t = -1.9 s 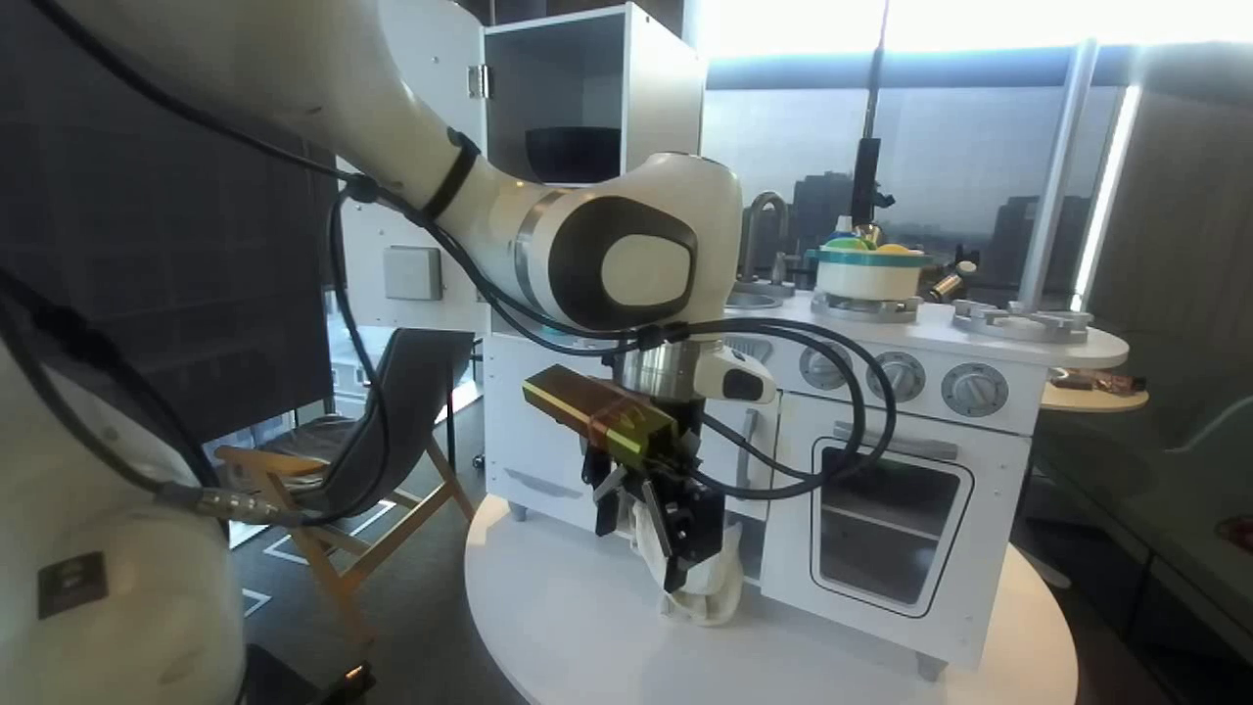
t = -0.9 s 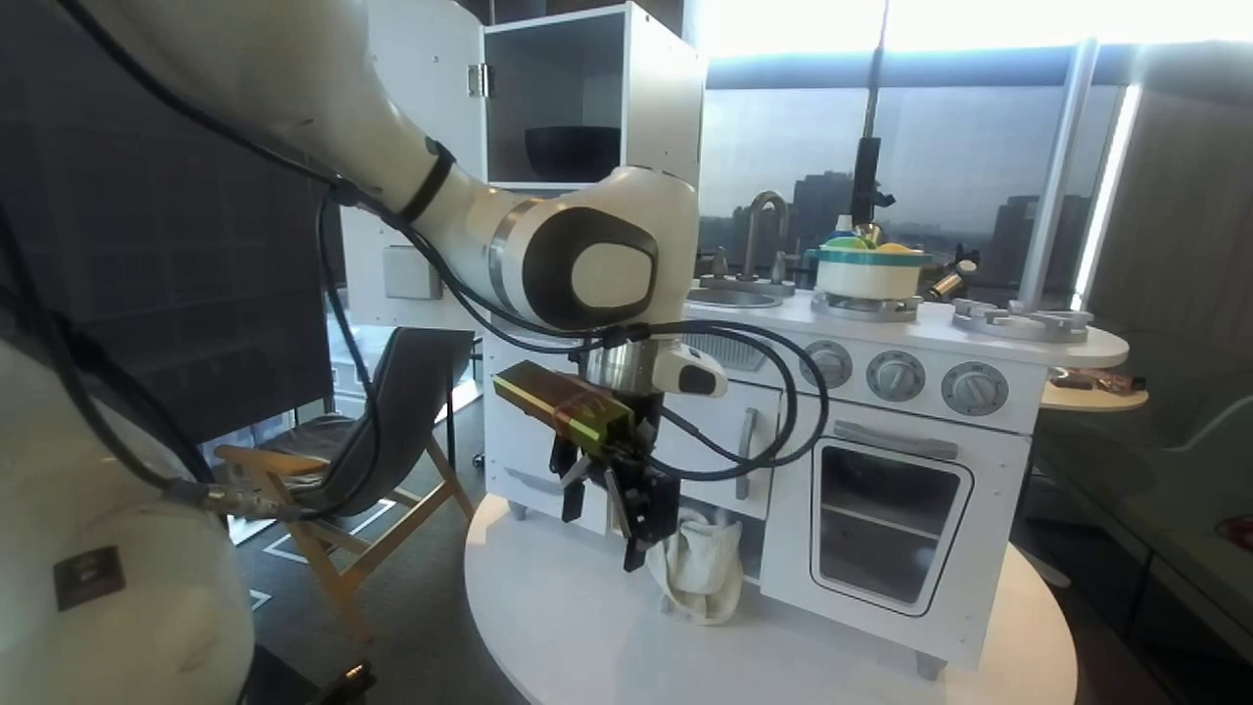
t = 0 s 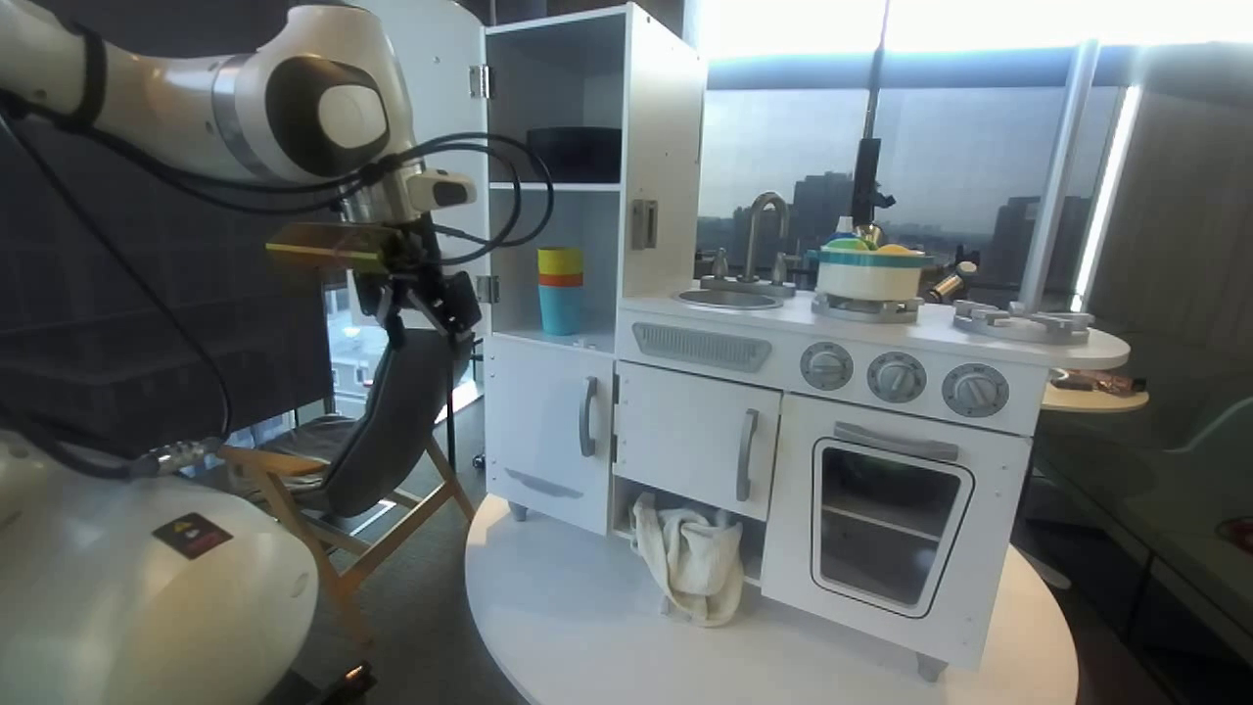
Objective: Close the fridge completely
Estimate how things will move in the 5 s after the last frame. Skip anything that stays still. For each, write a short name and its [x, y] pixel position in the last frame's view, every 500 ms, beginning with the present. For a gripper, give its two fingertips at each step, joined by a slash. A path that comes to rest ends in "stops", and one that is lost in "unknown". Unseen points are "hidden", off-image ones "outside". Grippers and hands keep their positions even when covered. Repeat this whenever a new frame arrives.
gripper: [465, 358]/[408, 349] [406, 276]/[345, 276] [372, 247]/[308, 250] [357, 256]/[291, 260] [250, 230]/[177, 236] [309, 262]/[246, 264] [310, 237]/[249, 236] [316, 232]/[259, 237] [315, 224]/[263, 244] [335, 227]/[299, 264] [347, 226]/[319, 268]

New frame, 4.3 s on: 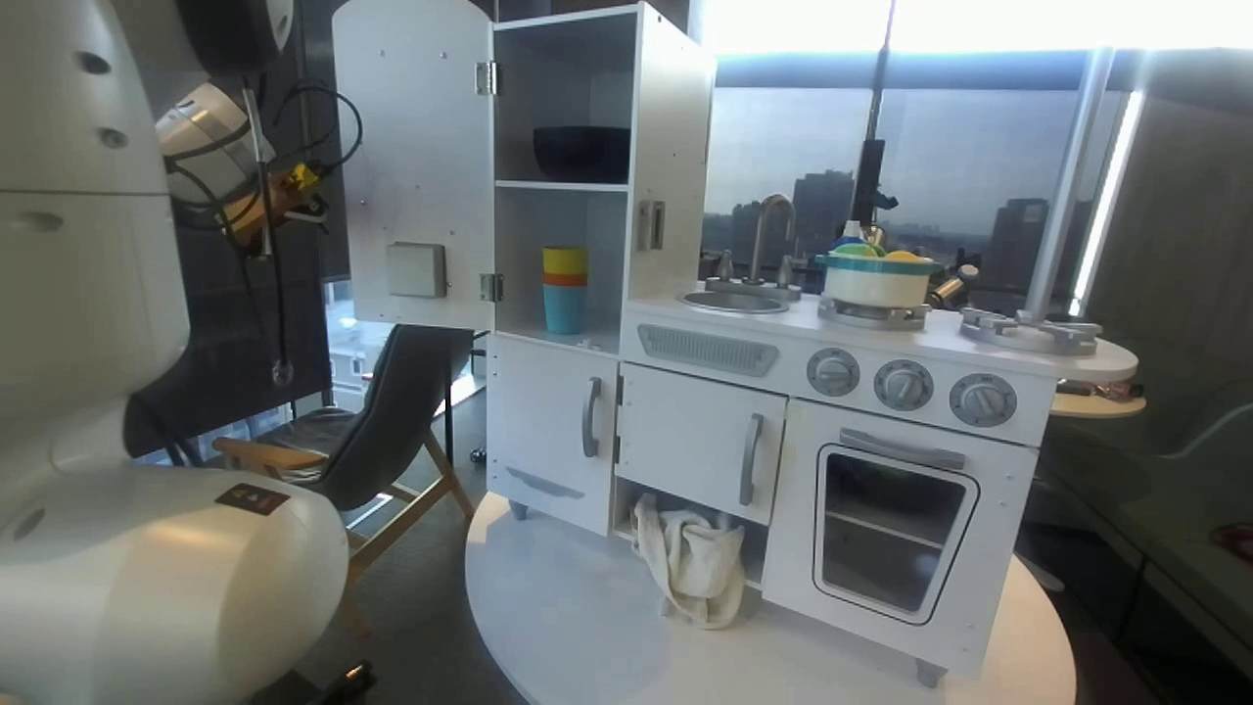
white toy fridge door: [417, 163] [417, 163] [417, 163] [415, 162] [407, 159] [401, 156] [403, 155] [423, 156] [462, 160] [496, 164] [531, 168]
gripper: [323, 232]/[279, 262] [347, 223]/[318, 264] [338, 229]/[310, 270] [353, 195]/[335, 241] [341, 191]/[329, 242] [332, 194]/[320, 247] [355, 178]/[342, 233] [362, 178]/[347, 232] [422, 167]/[406, 219] [465, 186]/[444, 232] [499, 187]/[471, 224]

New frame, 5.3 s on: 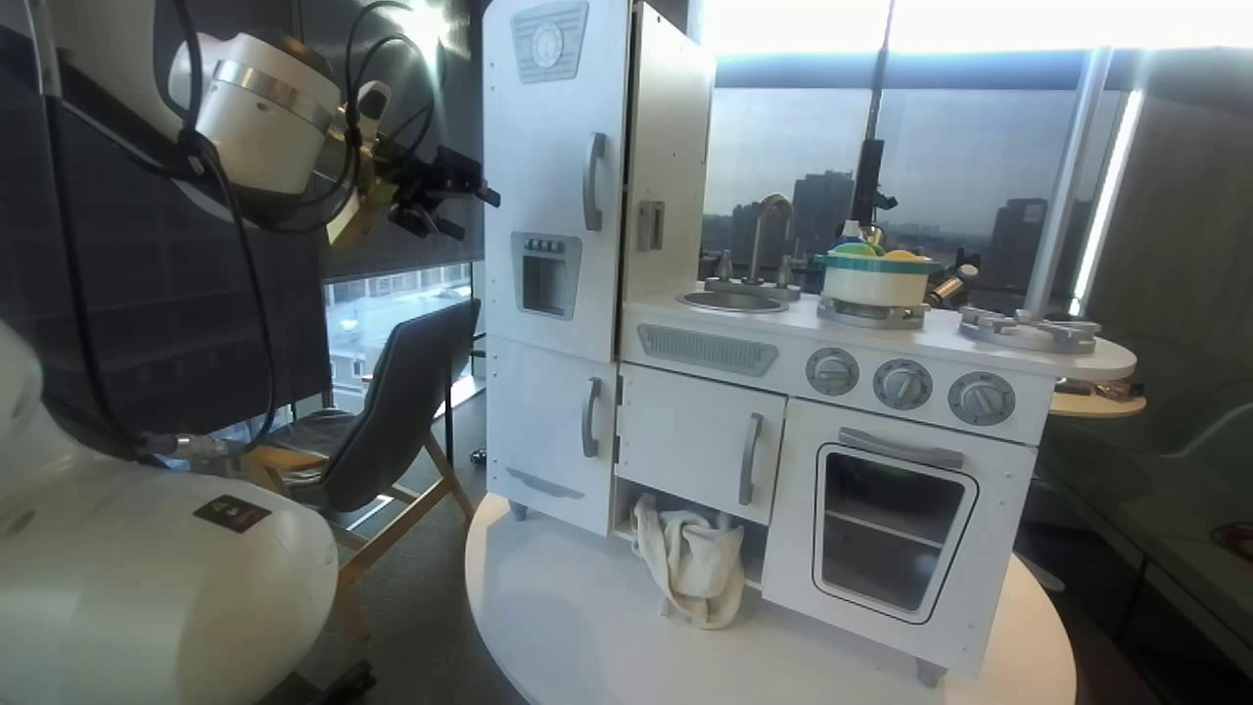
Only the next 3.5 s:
gripper: [499, 203]/[466, 235] [485, 234]/[447, 258] [479, 252]/[438, 273] [502, 225]/[462, 244] [554, 193]/[516, 218] [603, 215]/[568, 240] [598, 216]/[566, 240] [598, 208]/[560, 231]

